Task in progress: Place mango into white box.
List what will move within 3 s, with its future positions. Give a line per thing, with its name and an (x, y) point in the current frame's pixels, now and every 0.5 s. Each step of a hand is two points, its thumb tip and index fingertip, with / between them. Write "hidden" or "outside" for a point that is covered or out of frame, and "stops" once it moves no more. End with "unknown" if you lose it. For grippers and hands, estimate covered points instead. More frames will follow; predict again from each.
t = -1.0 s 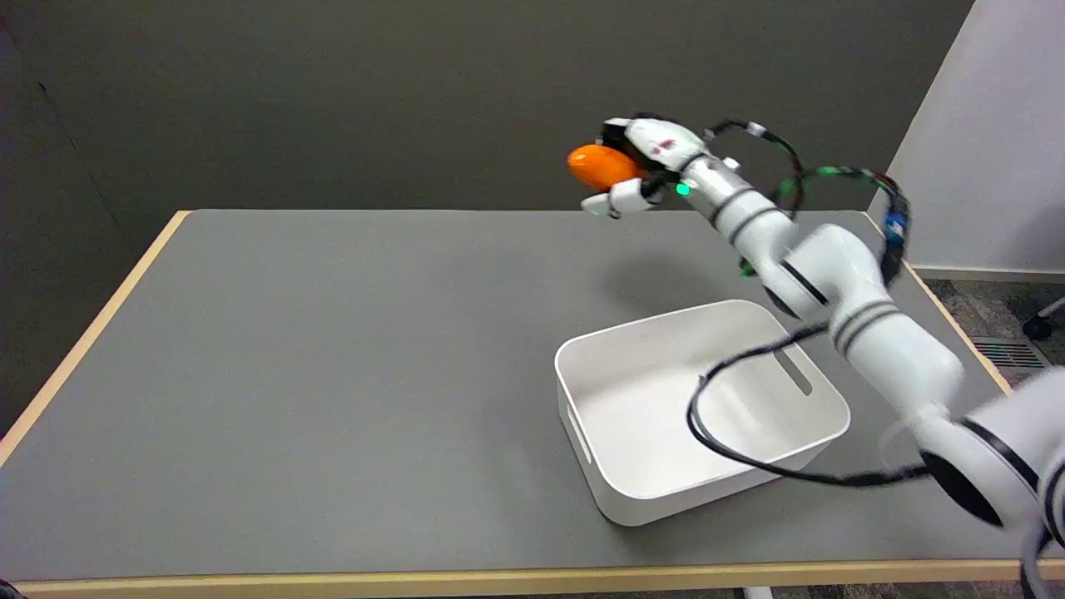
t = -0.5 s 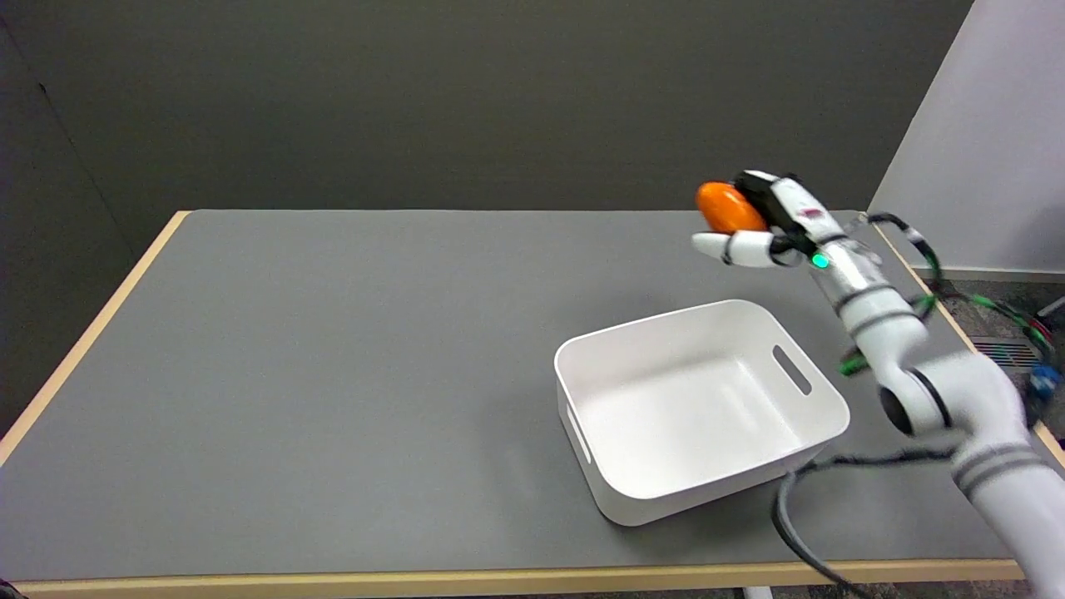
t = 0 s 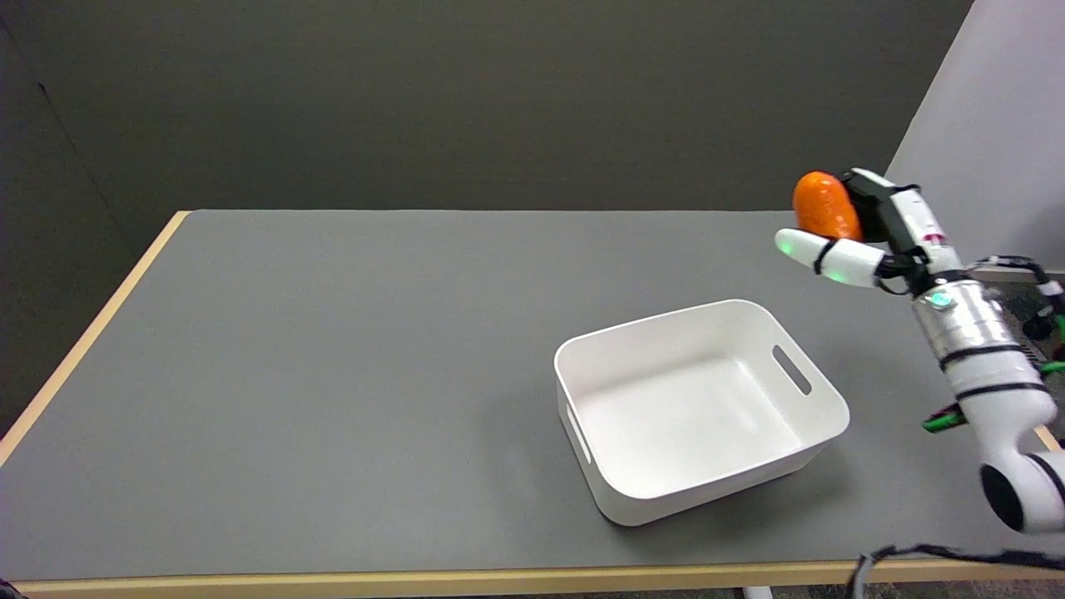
orange mango: (827, 210) (829, 240) (757, 298) (700, 333) (649, 383) (630, 402) (626, 402)
white robot hand: (779, 238)/(837, 186) (775, 271)/(830, 210) (707, 336)/(745, 266) (659, 371)/(686, 299) (665, 359)/(670, 286) (700, 320)/(708, 237) (818, 223)/(862, 128)

